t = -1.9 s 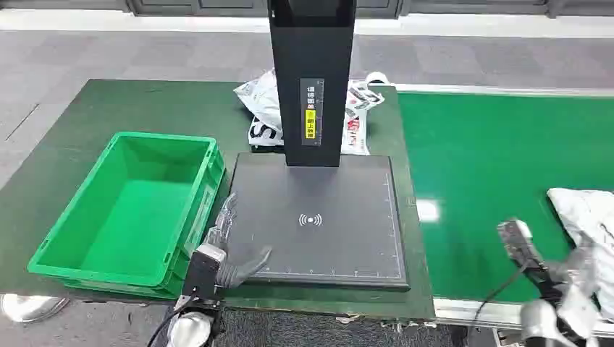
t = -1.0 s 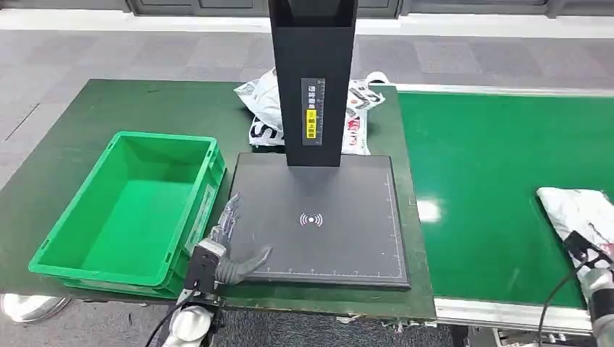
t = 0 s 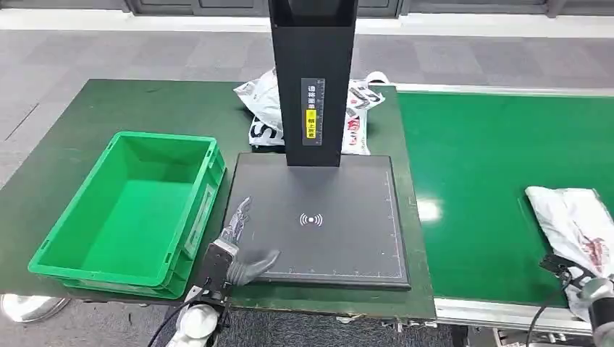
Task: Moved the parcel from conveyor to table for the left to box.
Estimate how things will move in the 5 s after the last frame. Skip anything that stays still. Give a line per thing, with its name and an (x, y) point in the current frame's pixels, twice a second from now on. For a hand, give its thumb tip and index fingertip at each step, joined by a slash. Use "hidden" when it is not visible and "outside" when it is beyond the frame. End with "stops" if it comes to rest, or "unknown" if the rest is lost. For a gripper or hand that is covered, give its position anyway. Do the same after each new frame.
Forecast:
white parcel bag with red print: (579, 243) (577, 247) (568, 230) (517, 172) (426, 174) (328, 195) (321, 202) (316, 207) stops
left robot hand: (278, 251)/(250, 198) (278, 251)/(250, 198) (275, 249)/(246, 196) (268, 254)/(235, 201) (268, 254)/(234, 201) (271, 252)/(236, 200) (272, 252)/(237, 200) (272, 252)/(237, 200) (271, 257)/(235, 203) (290, 242)/(259, 178) (325, 221)/(334, 174)
right robot hand: (581, 275)/(609, 261) (579, 278)/(605, 267) (565, 248)/(581, 232) (531, 191)/(535, 169) (431, 193)/(436, 172) (316, 211)/(324, 192) (314, 205)/(318, 177) (316, 204)/(319, 168) (335, 242)/(345, 173) (390, 252)/(399, 186) (380, 244)/(390, 191)

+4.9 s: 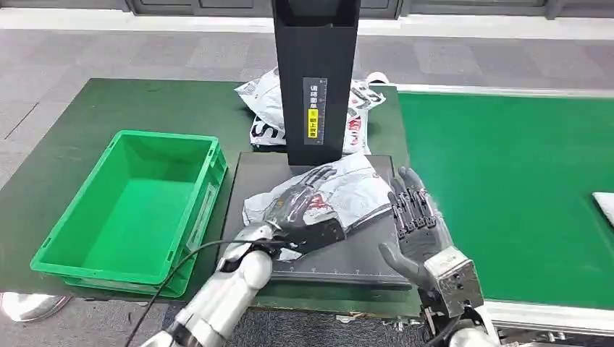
white parcel bag with red print: (316, 207) (316, 207) (315, 205) (310, 175) (305, 146) (142, 84) (94, 129) (111, 171) (136, 197) stops
white parcel bag with faded print: (605, 206) (603, 209) (602, 213) (600, 217) (598, 220) (596, 224) (594, 228) (592, 233) (590, 237) (587, 239) (584, 241)
left robot hand: (324, 220)/(335, 170) (326, 222)/(333, 190) (321, 220)/(325, 206) (313, 180)/(308, 170) (304, 140)/(291, 133) (160, 109)/(142, 100) (102, 127)/(88, 118) (117, 159)/(97, 146) (132, 178)/(106, 145) (134, 162)/(110, 139) (156, 169)/(134, 146)
right robot hand: (381, 245)/(391, 191) (376, 241)/(384, 193) (377, 244)/(385, 196) (404, 248)/(412, 200) (431, 252)/(439, 204) (439, 261)/(449, 215) (431, 259)/(439, 215) (423, 256)/(430, 214) (416, 247)/(423, 207) (431, 226)/(455, 197) (480, 214)/(511, 194)

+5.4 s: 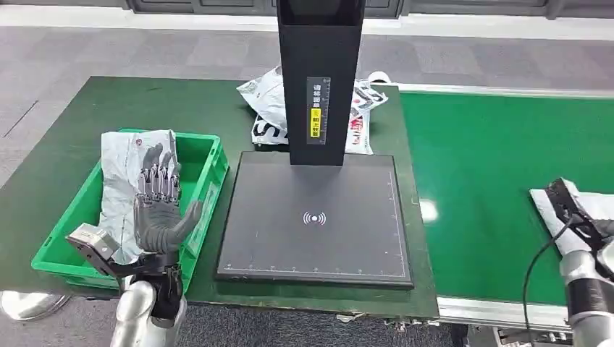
white parcel bag with faded print: (582, 243) (580, 243) (576, 244) (571, 244) (565, 243) (557, 234) (542, 218) (507, 200) (471, 182) (422, 168) (369, 156)
left robot hand: (199, 203)/(177, 165) (204, 211)/(187, 175) (212, 217)/(196, 186) (217, 216)/(203, 191) (219, 210)/(205, 188) (217, 208)/(200, 188) (210, 211)/(192, 191) (211, 215)/(190, 195) (211, 220)/(188, 198) (213, 223)/(188, 201) (216, 226)/(190, 203)
right robot hand: (560, 216)/(585, 199) (569, 242)/(593, 224) (570, 260)/(596, 243) (567, 266)/(594, 252) (564, 260)/(588, 246) (553, 236)/(570, 219) (541, 202)/(552, 188) (514, 181)/(524, 167) (487, 160)/(497, 147) (433, 140)/(437, 125) (371, 120)/(368, 102)

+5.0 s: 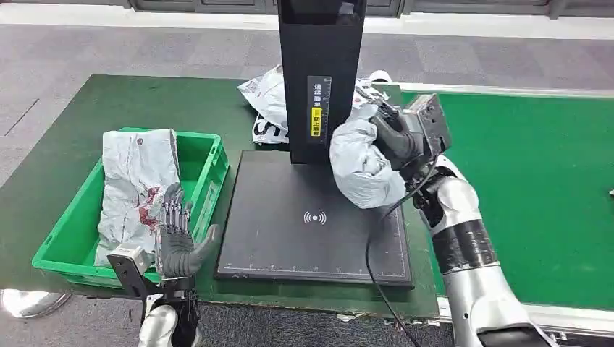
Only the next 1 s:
white parcel bag with faded print: (369, 156) (317, 131) (286, 171)
left robot hand: (216, 226)/(190, 203) (228, 232)/(205, 202) (229, 233)/(206, 204)
right robot hand: (371, 120)/(368, 102) (338, 78)/(343, 65) (326, 109)/(331, 83)

